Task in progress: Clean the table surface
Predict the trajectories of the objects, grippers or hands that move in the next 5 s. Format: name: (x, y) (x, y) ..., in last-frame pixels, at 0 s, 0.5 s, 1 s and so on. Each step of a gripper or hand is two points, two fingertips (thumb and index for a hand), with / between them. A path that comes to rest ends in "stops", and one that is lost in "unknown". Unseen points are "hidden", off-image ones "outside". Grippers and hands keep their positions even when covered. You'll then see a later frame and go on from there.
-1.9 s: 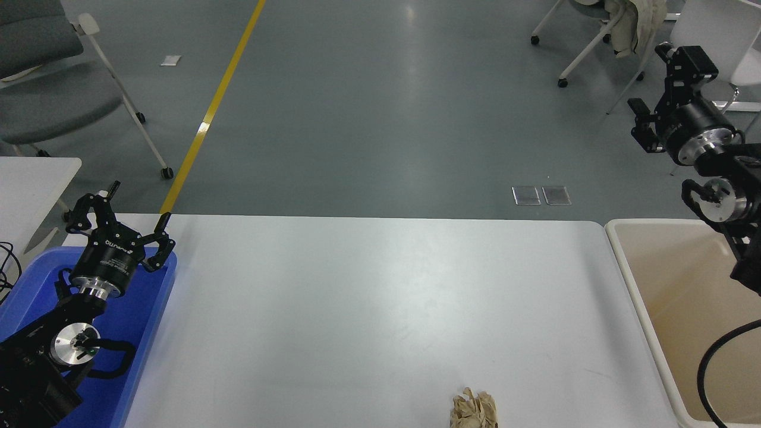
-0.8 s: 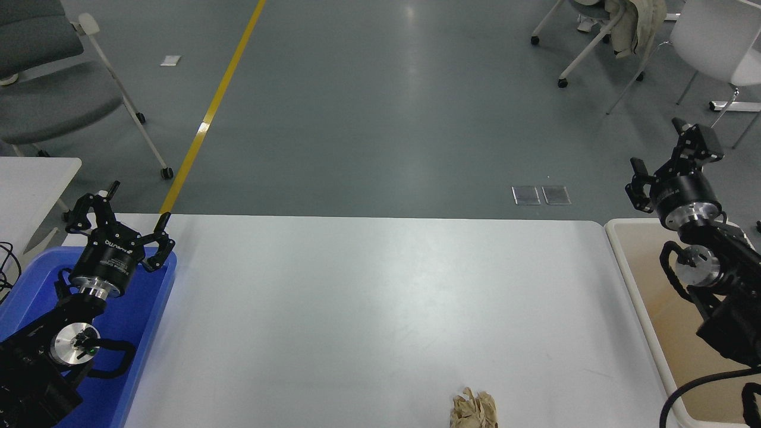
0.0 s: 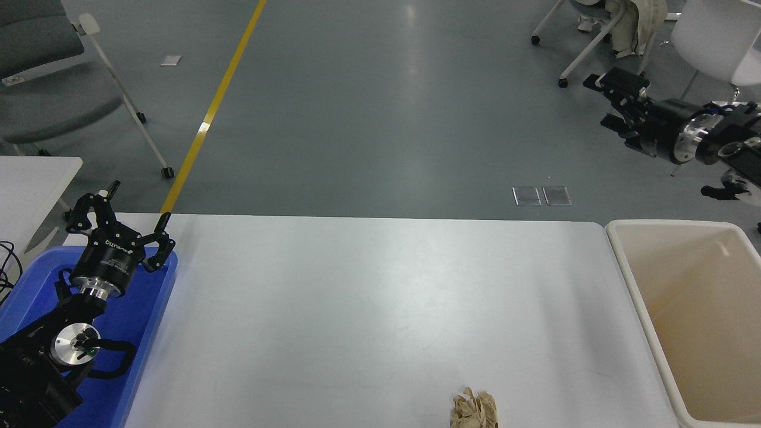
crumpled brown paper ball: (473, 413) (473, 413) (473, 413) (473, 413) (473, 413) (473, 413) (473, 413) (474, 418) (473, 422) (473, 421) (454, 373)
robot's right gripper: (591, 74)/(604, 111) (517, 142)/(555, 150) (466, 245)/(503, 225) (487, 347)/(518, 317) (478, 414)/(508, 383) (461, 426)/(492, 398) outside/(499, 404) outside/(503, 417) outside outside (461, 382)/(461, 382)

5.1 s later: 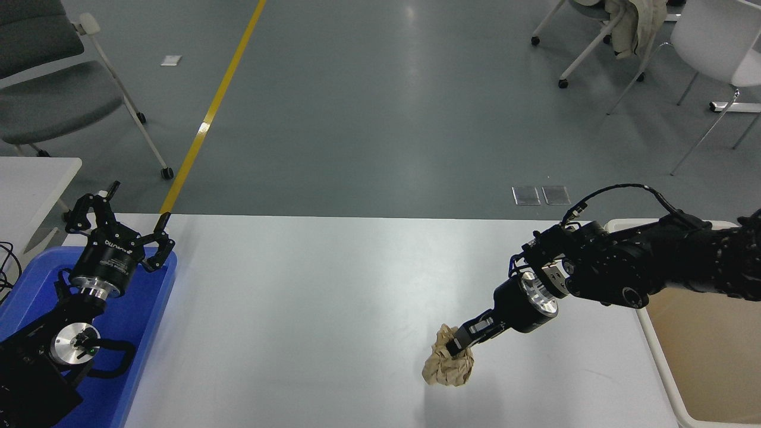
crumpled brown paper ball: (448, 358) (433, 254) (483, 159) (583, 114) (660, 120) (723, 149) hidden (758, 231) (729, 278) (708, 311) (693, 320)
robot's right gripper: (451, 356)/(451, 356) (439, 246)/(439, 246) (496, 142)/(496, 142) (592, 108)/(592, 108) (679, 115)/(679, 115) (743, 152)/(743, 152) outside outside (751, 278)/(751, 278) (716, 309)/(716, 309) (697, 312)/(709, 321)

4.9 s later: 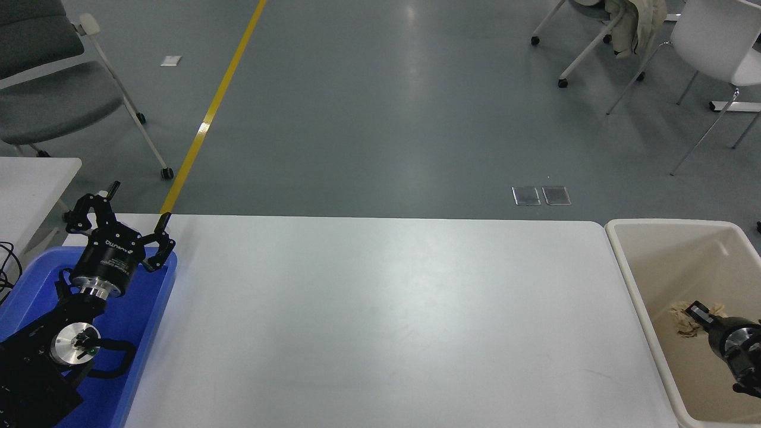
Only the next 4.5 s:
bystander's hand: outside outside outside outside outside (35, 13)/(35, 32) (41, 13)/(38, 33) (23, 17)/(19, 40) (19, 20)/(15, 43) (17, 22)/(13, 45)
robot's right gripper: (702, 315)/(705, 318) (692, 299)/(727, 327) (720, 262)/(750, 302) outside outside/(731, 110) (721, 44)/(660, 82) (687, 119)/(630, 147) (662, 176)/(616, 203) (666, 149)/(621, 179) (667, 132)/(622, 164)

